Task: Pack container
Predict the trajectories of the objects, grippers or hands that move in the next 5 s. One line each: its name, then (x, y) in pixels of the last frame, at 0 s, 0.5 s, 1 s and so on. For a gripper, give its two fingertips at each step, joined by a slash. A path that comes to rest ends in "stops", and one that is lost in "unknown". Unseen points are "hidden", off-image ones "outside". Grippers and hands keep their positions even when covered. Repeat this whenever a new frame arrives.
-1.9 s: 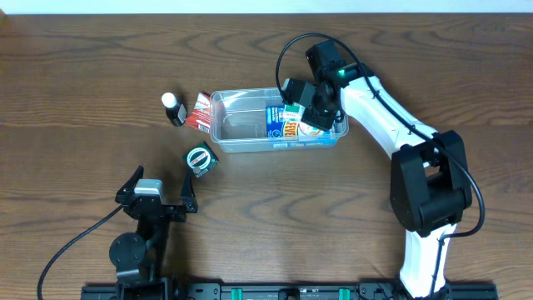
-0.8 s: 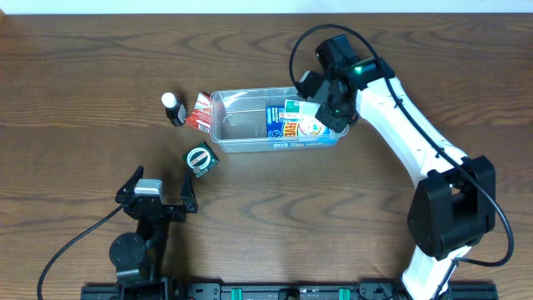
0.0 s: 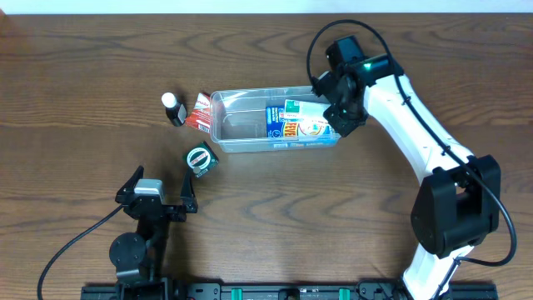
clear plastic container: (279, 119) (279, 119) (279, 119) (282, 119) (291, 121) (302, 124) (311, 125) stops
blue printed box: (300, 121) (300, 121) (300, 121) (303, 121) (312, 123) (321, 125) (330, 127) stops
white and green box: (309, 112) (309, 112) (309, 112) (312, 112) (321, 112) (330, 115) (339, 116) stops
robot's right gripper: (344, 122)/(344, 122) (350, 117)/(350, 117) (337, 117)/(337, 117) (341, 122)/(341, 122) (355, 127)/(355, 127) (365, 131)/(365, 131) (373, 127)/(373, 127) (357, 100)/(357, 100) (381, 62)/(381, 62) (375, 68)/(375, 68) (364, 81)/(364, 81)

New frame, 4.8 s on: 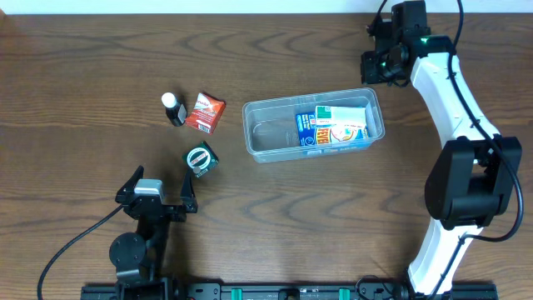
white and green box: (341, 116) (342, 123) stops
robot's left gripper: (143, 168)/(187, 170) (143, 168)/(187, 170) (143, 168)/(187, 170) (143, 168)/(187, 170) (141, 168)/(186, 169) (133, 169)/(179, 169) (161, 166)/(202, 174) (156, 129)/(196, 130) (151, 90)/(192, 93) (137, 91)/(181, 92) (144, 91)/(185, 94)
robot's right gripper: (365, 72)/(365, 72) (364, 91)/(364, 91) (368, 78)/(375, 77) (420, 74)/(459, 80) (427, 75)/(466, 82) stops

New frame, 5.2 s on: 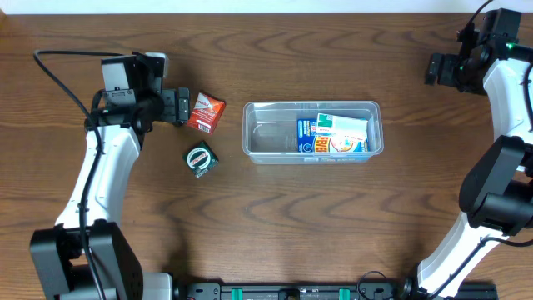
robot's left gripper: (147, 94)/(187, 97) (158, 100)/(186, 102) (160, 98)/(182, 100) (166, 101)/(177, 102) (158, 94)/(169, 94) (176, 78)/(188, 77) (249, 94)/(261, 95) (256, 106)/(266, 107) (251, 114)/(261, 115) stops

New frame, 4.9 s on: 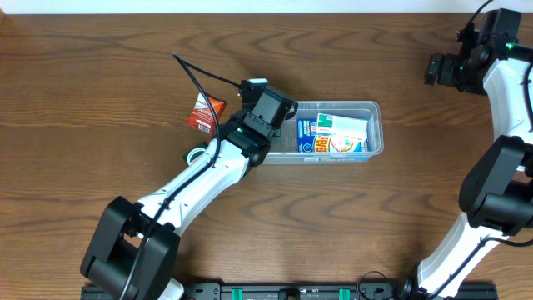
robot's left gripper: (250, 117)/(260, 117) (249, 120)/(259, 119) (247, 123)/(262, 122) (246, 123)/(263, 122) (246, 121)/(263, 120) (234, 103)/(258, 104) (170, 86)/(200, 84) (159, 88)/(199, 97) (179, 106)/(214, 116) (183, 113)/(217, 123) (183, 106)/(217, 116)

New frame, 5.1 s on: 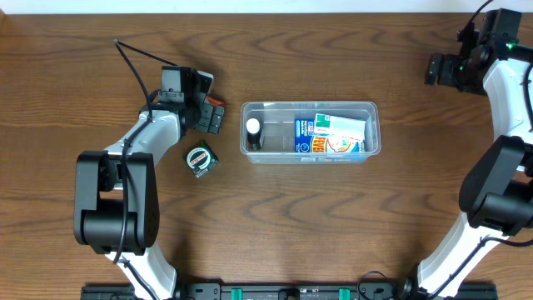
small red box: (206, 112) (206, 112) (206, 112) (206, 109) (203, 99) (200, 89) (238, 96) (284, 110) hidden hidden hidden
robot's left gripper: (183, 106)/(217, 116) (186, 107)/(216, 116) (192, 107)/(222, 117) (195, 111)/(220, 119) (197, 110)/(217, 117) (184, 90)/(207, 94) (239, 86)/(262, 92) (282, 116)/(304, 122) (280, 124)/(301, 127) (276, 132)/(296, 133) (274, 129)/(294, 130)

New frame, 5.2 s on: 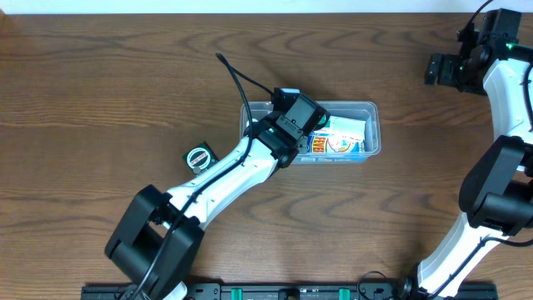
robot's left gripper: (273, 129)/(293, 130) (269, 134)/(295, 136) (269, 134)/(296, 136) (285, 121)/(286, 122) (269, 121)/(270, 121) (273, 136)/(273, 136) (275, 138)/(276, 138) (275, 141)/(276, 141) (275, 142)/(276, 142) (266, 103)/(267, 103) (158, 115)/(201, 103)

